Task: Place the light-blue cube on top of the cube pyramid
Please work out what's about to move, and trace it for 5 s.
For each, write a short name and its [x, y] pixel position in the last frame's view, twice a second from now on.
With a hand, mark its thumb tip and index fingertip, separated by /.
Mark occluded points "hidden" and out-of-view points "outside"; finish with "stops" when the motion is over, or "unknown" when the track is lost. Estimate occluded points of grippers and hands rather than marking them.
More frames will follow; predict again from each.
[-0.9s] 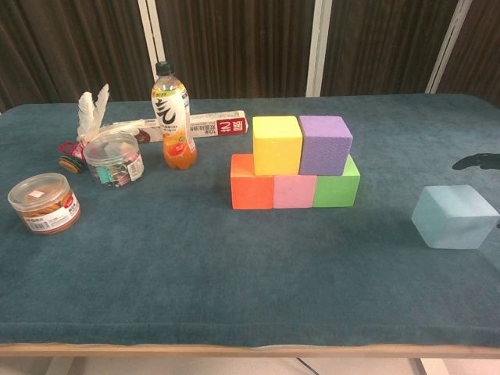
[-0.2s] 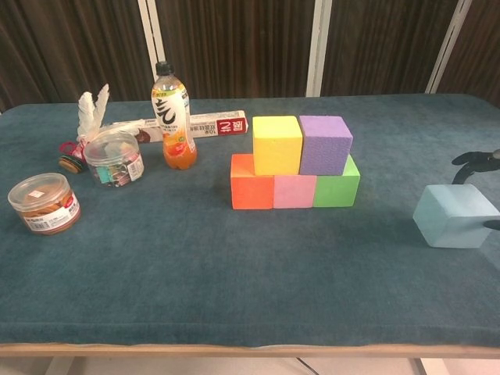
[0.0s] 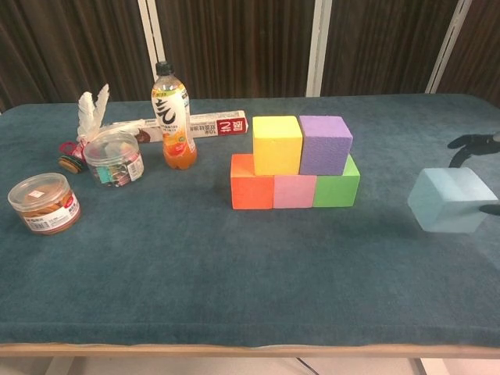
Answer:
light-blue foam cube: [452, 199] [412, 83] [325, 76] [325, 89] [321, 98] [319, 101] [320, 102] [319, 102] [316, 101] [312, 101] [311, 103]
black five-fingered robot hand: [480, 209]/[449, 170] [443, 88]/[416, 47] [348, 76]/[331, 44] [347, 89]/[329, 58] [342, 98]/[324, 68] [337, 99]/[318, 73] [336, 100]/[315, 74] [332, 103]/[314, 74] [328, 101]/[311, 71] [325, 101]/[309, 69] [323, 103]/[307, 72]

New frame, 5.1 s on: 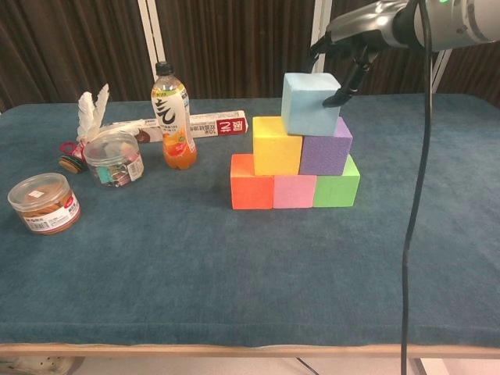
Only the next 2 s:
black five-fingered robot hand: [323, 104]/[307, 73] [322, 105]/[304, 67] [404, 106]/[376, 50] [495, 109]/[453, 37] outside

